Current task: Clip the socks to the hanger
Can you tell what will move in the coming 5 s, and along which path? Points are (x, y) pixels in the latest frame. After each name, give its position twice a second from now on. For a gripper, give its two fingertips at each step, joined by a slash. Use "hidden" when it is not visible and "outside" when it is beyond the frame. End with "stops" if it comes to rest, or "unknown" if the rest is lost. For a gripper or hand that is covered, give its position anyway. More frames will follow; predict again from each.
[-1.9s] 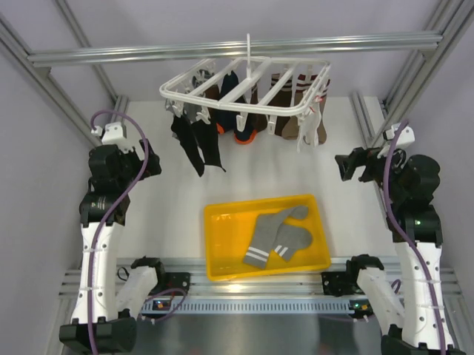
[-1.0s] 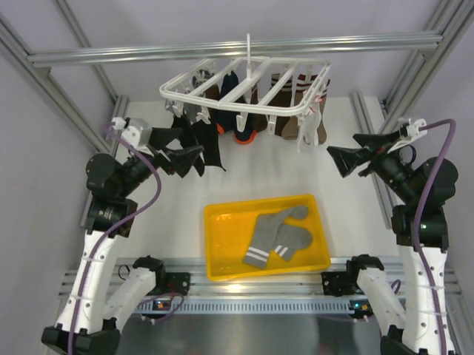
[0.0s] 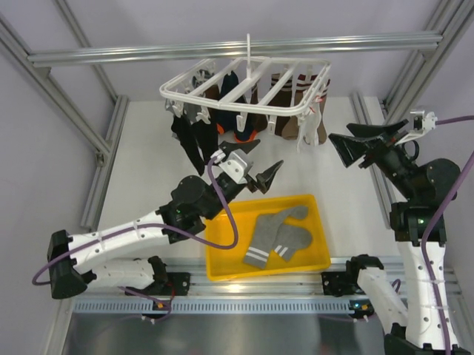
white clip hanger: (246, 87) (246, 87) (246, 87) (246, 88) (247, 88) (251, 86) (247, 86) (243, 86) (238, 85) (234, 84) (231, 83)
robot's left gripper: (260, 141)/(282, 160) (267, 128)/(288, 143) (272, 123)/(282, 130) (278, 129)/(282, 132) (279, 131)/(283, 134) (276, 130)/(289, 141) (263, 137)/(281, 153) (268, 203)/(271, 226) (258, 245)/(246, 256) (264, 242)/(250, 245) (263, 250)/(249, 251)
robot's right gripper: (331, 132)/(347, 124) (327, 133)/(342, 124) (316, 136)/(329, 125) (289, 132)/(299, 121) (277, 129)/(287, 118) (281, 121)/(282, 120) (283, 118)/(283, 118) (285, 115)/(286, 114) (285, 116)/(286, 116) (283, 117)/(283, 117) (279, 118)/(280, 118)

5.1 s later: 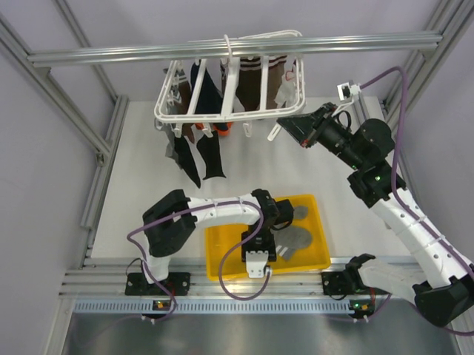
gray sock with white stripes: (269, 233) (270, 233) (273, 229) (272, 212) (267, 167) (267, 167) (267, 166) (267, 161) (267, 160) (270, 157) (272, 154)
robot's left gripper: (264, 253)/(249, 253) (259, 255)/(254, 255) (268, 249)/(268, 249) (279, 205)/(279, 206) (269, 156)/(270, 156) (267, 153)/(267, 153) (268, 151)/(268, 151) (268, 150)/(269, 150) (269, 148)/(270, 149) (272, 143)/(272, 143) (275, 141)/(275, 141)

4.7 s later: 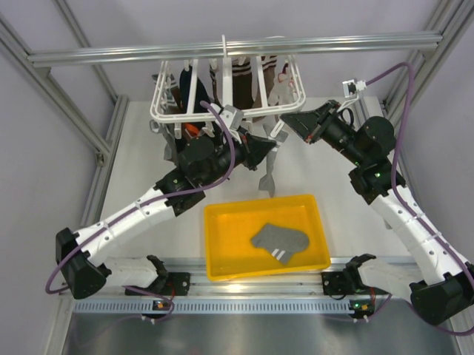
gray sock with white stripes: (270, 155) (274, 153) (277, 150) (279, 143) (272, 145) (273, 149) (273, 150) (276, 150) (277, 150) (274, 149) (272, 148)
gray sock with white stripes: (281, 241) (281, 241) (281, 241) (281, 241) (281, 241) (281, 241) (281, 241) (289, 241) (279, 243) (266, 245) (264, 244)
robot's left gripper: (274, 141)/(274, 141) (274, 140)/(275, 140) (257, 145)/(272, 155) (253, 198)/(259, 218) (268, 230)/(269, 248) (295, 234)/(294, 251) (302, 241)/(302, 249) (309, 232)/(309, 232) (260, 221)/(260, 221) (242, 222)/(243, 226) (251, 222)/(252, 236)
robot's right gripper: (283, 115)/(283, 115) (281, 116)/(285, 115) (282, 117)/(288, 117) (293, 128)/(306, 125) (303, 157)/(319, 152) (317, 151)/(333, 151) (333, 141)/(347, 145) (331, 140)/(343, 143) (327, 144)/(339, 145) stops

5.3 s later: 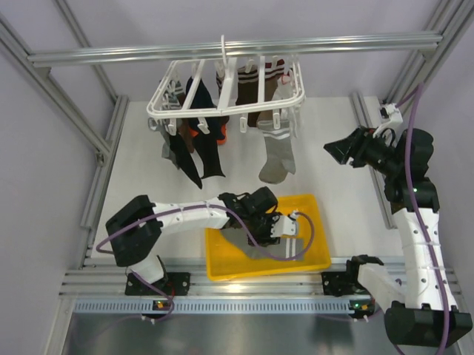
gray sock with white stripes: (261, 243) (258, 238) (251, 236) stops
robot's left gripper: (268, 234)/(266, 246) (264, 238)/(263, 243) (247, 234)/(248, 243) (248, 181)/(258, 193) (236, 141)/(252, 149) (238, 123)/(255, 130) (246, 123)/(252, 126) (248, 127)/(253, 130) (250, 128)/(254, 132) (253, 128)/(257, 132) (248, 137)/(263, 154)
robot's right gripper: (326, 145)/(338, 145) (326, 144)/(339, 144) (326, 145)/(338, 144) (325, 147)/(335, 142) (306, 135)/(314, 129) (290, 127)/(298, 121) (266, 127)/(272, 119) (254, 124)/(263, 118) (249, 126)/(258, 120) (246, 127)/(254, 123) (252, 122)/(253, 121)

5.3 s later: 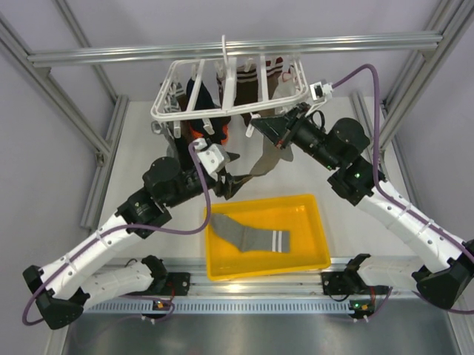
gray sock with white stripes: (249, 235) (249, 235) (249, 235) (249, 235) (249, 235) (249, 235) (251, 238) (246, 231) (239, 206) (242, 179) (242, 172)
robot's left gripper: (241, 157)/(253, 175) (264, 223)/(263, 243) (276, 235)/(275, 249) (282, 240)/(281, 245) (282, 230)/(282, 243) (280, 228)/(283, 246) (280, 237)/(281, 243) (276, 234)/(276, 234) (249, 188)/(249, 188) (244, 160)/(244, 160) (241, 148)/(241, 148)

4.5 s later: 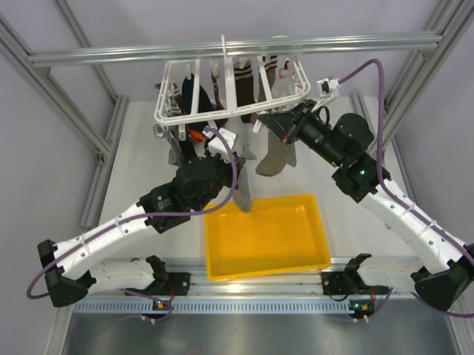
gray sock with white stripes: (242, 177) (242, 171) (246, 171) (247, 170) (246, 167) (246, 166) (245, 164) (248, 167) (247, 167) (247, 162) (254, 166)
robot's left gripper: (243, 159)/(243, 159) (241, 148)/(241, 148) (250, 148)/(250, 148) (250, 147)/(250, 147) (249, 144)/(249, 144) (249, 143)/(249, 143) (243, 139)/(243, 139) (248, 140)/(248, 140) (249, 140)/(249, 140) (250, 137)/(250, 137) (257, 139)/(257, 139)

